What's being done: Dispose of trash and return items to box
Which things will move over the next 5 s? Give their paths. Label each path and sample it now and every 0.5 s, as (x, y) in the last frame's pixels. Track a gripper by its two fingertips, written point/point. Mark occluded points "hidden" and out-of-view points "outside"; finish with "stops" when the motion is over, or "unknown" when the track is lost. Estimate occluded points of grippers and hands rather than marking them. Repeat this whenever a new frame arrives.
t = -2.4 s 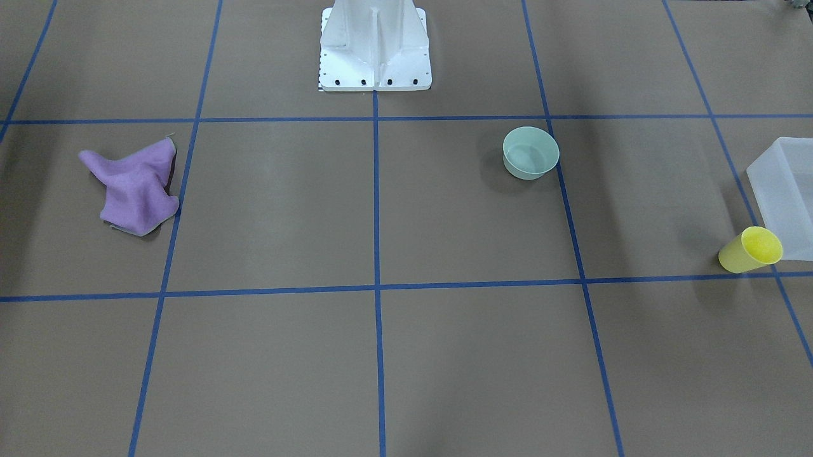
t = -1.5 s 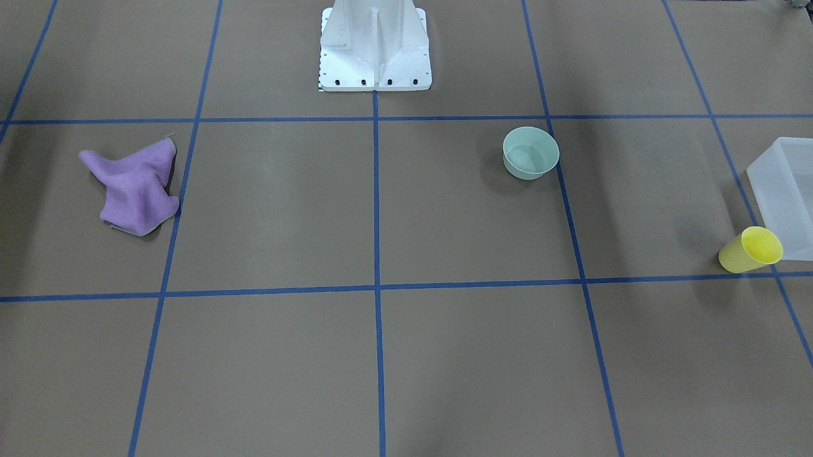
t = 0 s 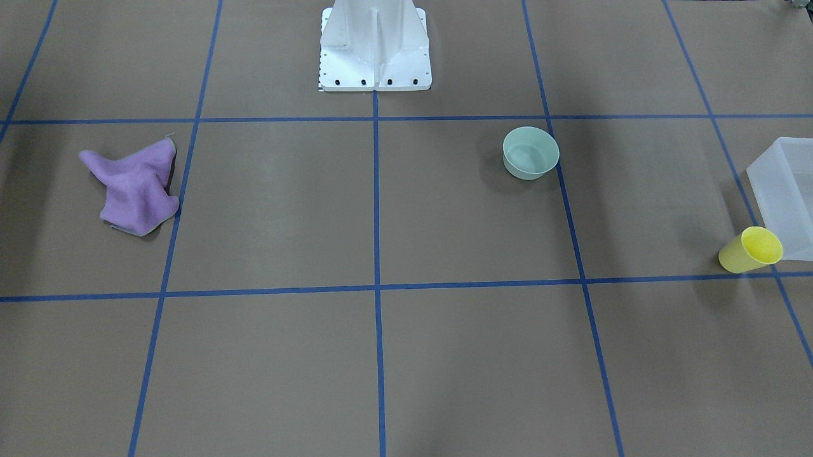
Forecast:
pale green bowl: (531, 152) (531, 152) (531, 152) (531, 152) (531, 152) (531, 152) (531, 152) (527, 158) (549, 159) (585, 154) (644, 155)
robot's left gripper: outside outside outside/(778, 219) (681, 190)/(642, 198) (590, 175)/(553, 181) (570, 162)/(534, 167) (566, 157)/(532, 161) (549, 160)/(543, 161) (537, 144)/(536, 144) (581, 144)/(580, 144) (673, 157)/(673, 157)
robot's right gripper: outside outside outside outside outside outside outside outside outside (41, 179)/outside (142, 180)/(92, 194)

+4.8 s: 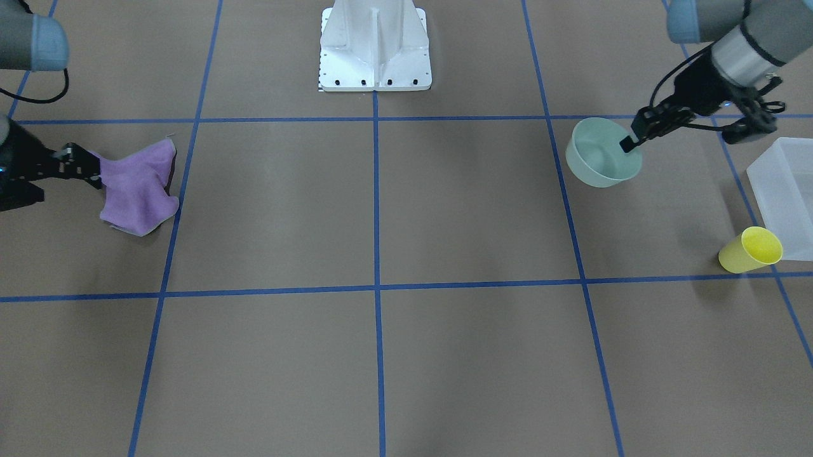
pale green bowl: (603, 152) (686, 157) (769, 162) hidden hidden hidden hidden (809, 200) stops
purple cloth: (135, 187) (135, 187) (135, 187) (130, 187) (107, 181) (26, 153) (12, 135) (1, 121) hidden hidden hidden
robot's left gripper: (625, 150)/(625, 150) (719, 164)/(718, 165) (807, 164)/(807, 164) outside outside outside outside outside outside outside outside
robot's right gripper: (104, 183)/(51, 195) (156, 180)/(108, 193) (160, 180)/(123, 191) (135, 185)/(134, 186) (84, 159)/(83, 159) outside outside outside outside outside outside

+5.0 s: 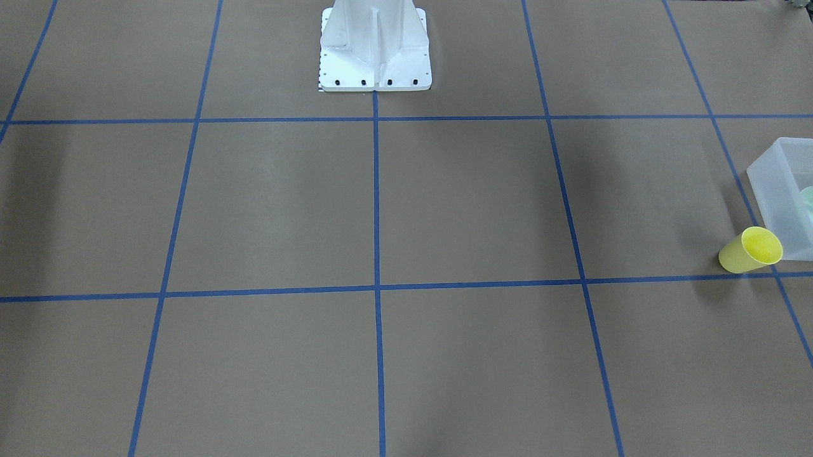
yellow cup: (751, 249) (751, 249) (751, 249) (751, 249) (751, 249) (750, 248) (749, 247) (754, 243) (780, 228) hidden hidden
robot's left gripper: outside outside outside/(801, 242) outside/(791, 254) (798, 242)/(766, 252) (787, 235)/(757, 243) (773, 239)/(754, 244) (752, 240)/(751, 240) (808, 223)/(807, 223) outside outside

